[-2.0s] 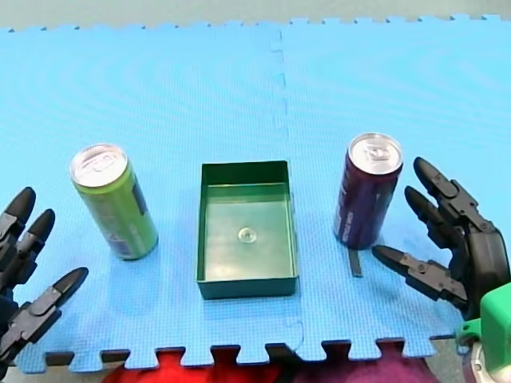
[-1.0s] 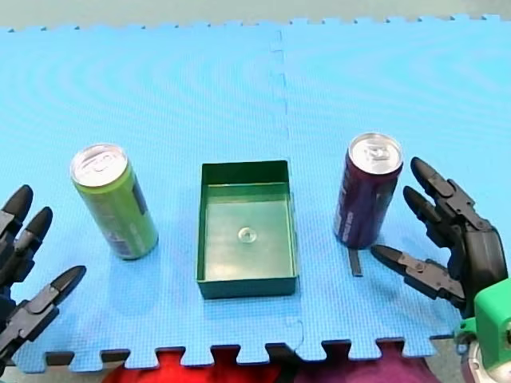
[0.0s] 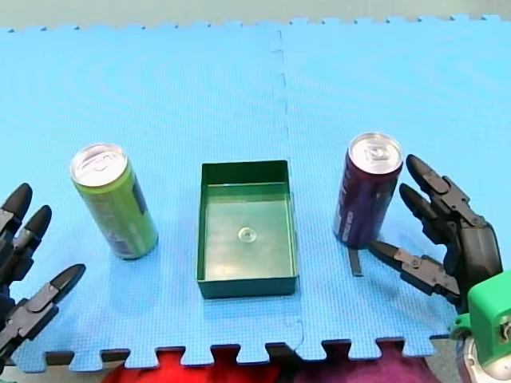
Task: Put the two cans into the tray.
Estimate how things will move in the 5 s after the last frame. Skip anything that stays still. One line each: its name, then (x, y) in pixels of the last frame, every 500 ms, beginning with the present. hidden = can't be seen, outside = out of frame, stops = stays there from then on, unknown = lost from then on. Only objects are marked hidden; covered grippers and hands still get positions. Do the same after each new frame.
purple can: (367, 191) (367, 191) (367, 191) (366, 191) (365, 189) (364, 189) (364, 190) (364, 190) (364, 187) (363, 185) (360, 184)
robot's right hand: (383, 218) (376, 216) (373, 212) (370, 207) (367, 203) (364, 205) (362, 212) (364, 214) (357, 206) (351, 199) (350, 195)

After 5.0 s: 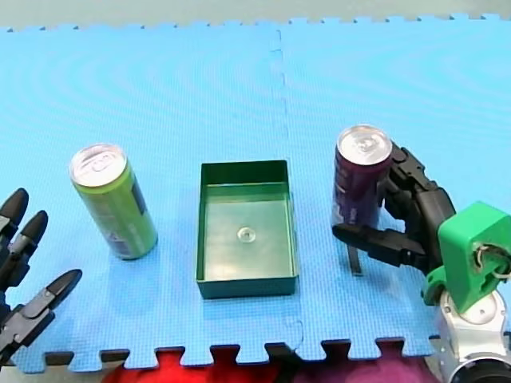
purple can: (360, 184) (359, 183) (366, 180) (365, 177) (360, 164) (352, 143) (340, 133) (314, 127) (289, 120) (267, 113) (246, 122)
robot's left hand: (54, 240) (53, 242) (52, 241) (52, 240) (52, 239) (59, 242) (67, 242) (70, 245) (71, 245) (70, 242) (68, 241)
robot's right hand: (350, 195) (348, 183) (347, 178) (348, 180) (343, 159) (334, 139) (322, 130) (295, 127) (271, 119) (249, 109) (226, 125)

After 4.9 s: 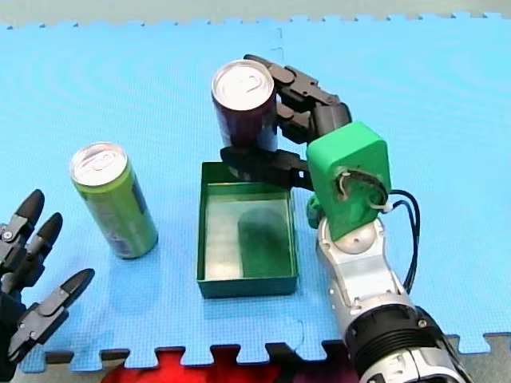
purple can: (246, 120) (243, 133) (244, 136) (251, 142) (255, 149) (255, 156) (259, 164) (261, 167) stops
robot's left hand: (68, 241) (68, 242) (66, 244) (56, 248) (52, 249) (52, 248) (52, 246) stops
robot's right hand: (228, 120) (223, 136) (223, 139) (230, 144) (233, 151) (237, 156) (242, 164) (244, 170) (240, 167) (242, 168) (243, 171)

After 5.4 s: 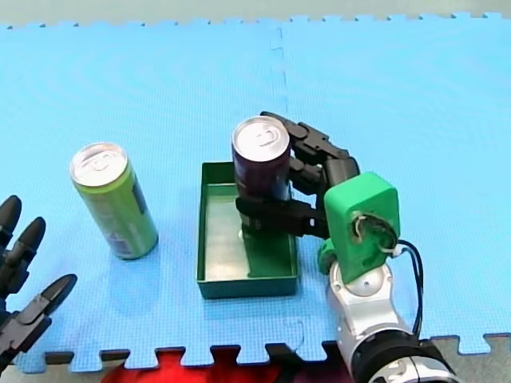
purple can: (261, 174) (261, 176) (262, 180) (262, 183) (260, 184) (255, 185) stops
robot's right hand: (244, 173) (245, 178) (241, 183) (241, 184) (239, 186) (237, 187) (239, 190) (239, 189) (258, 190) (263, 191) (265, 193)

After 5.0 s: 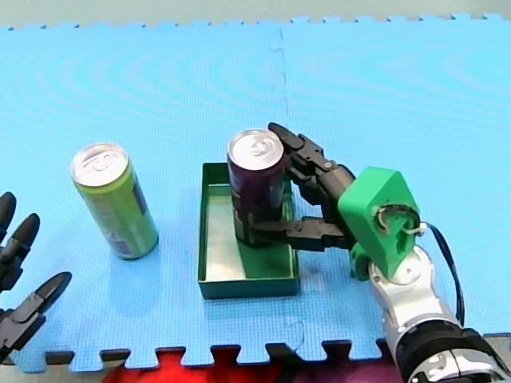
robot's left hand: (43, 244) (42, 246) (42, 247) (41, 249) (42, 249) (37, 226) (44, 220) (66, 227) (82, 217) (87, 208) (93, 201)
robot's right hand: (265, 193) (301, 168) (313, 164) (351, 166) (359, 173) (349, 187) (346, 189) stops

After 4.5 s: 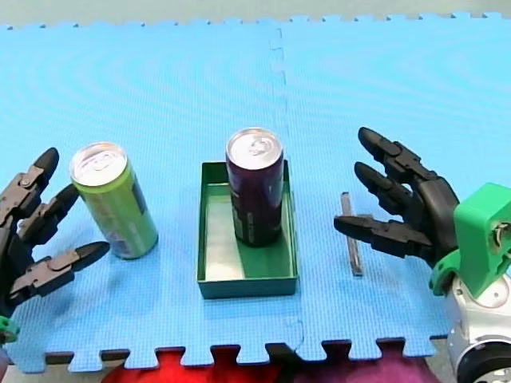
green can: (114, 201) (114, 201) (114, 201) (114, 201) (114, 201) (114, 200) (114, 198) (116, 198) (117, 197) (113, 194) (110, 190)
robot's left hand: (87, 209) (93, 201) (107, 200) (117, 206) (120, 203) (120, 195) (123, 193) (128, 194) (140, 193) (131, 186) (129, 185)

